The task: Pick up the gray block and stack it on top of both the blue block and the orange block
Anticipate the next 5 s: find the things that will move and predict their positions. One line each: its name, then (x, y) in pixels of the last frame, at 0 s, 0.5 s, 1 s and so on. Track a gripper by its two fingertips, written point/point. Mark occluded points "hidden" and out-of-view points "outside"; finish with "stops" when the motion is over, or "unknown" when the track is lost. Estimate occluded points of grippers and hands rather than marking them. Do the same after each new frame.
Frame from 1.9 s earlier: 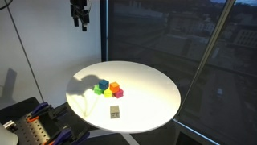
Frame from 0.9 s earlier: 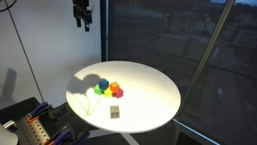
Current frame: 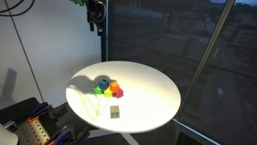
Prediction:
gripper: (99, 36)/(92, 32) (107, 38)/(101, 33) (111, 43)/(105, 39) (111, 52)/(105, 47) (111, 60)/(106, 55) (111, 62)/(106, 56) (111, 62)/(106, 56) (112, 67)/(107, 61) (116, 72)/(111, 65) (118, 79)/(113, 72) (118, 88)/(114, 80)

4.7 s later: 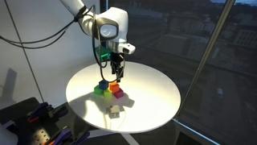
gripper: (118, 82)/(114, 74) (118, 91)/(113, 83) (117, 98)/(113, 89) (119, 102)/(114, 94) (118, 106)/(114, 98) (117, 109)/(114, 100) (116, 111)/(114, 101) (115, 116)/(114, 106) (115, 117)/(114, 109) (115, 115)/(114, 109) (116, 109)/(115, 104)

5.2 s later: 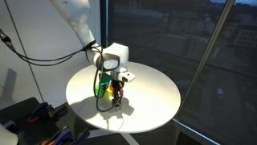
gray block: (117, 105) (118, 97) (114, 90) (111, 86) (108, 82) (108, 79) (108, 79) (108, 79) stops
gripper: (117, 106)/(115, 101) (118, 99)/(116, 94) (114, 91)/(112, 86) (111, 86)/(108, 82) (108, 82)/(105, 79) (109, 79)/(105, 77) (110, 78)/(106, 76) (109, 79)/(106, 77) (110, 80)/(107, 78) (112, 79)/(106, 76) (112, 77)/(106, 73)

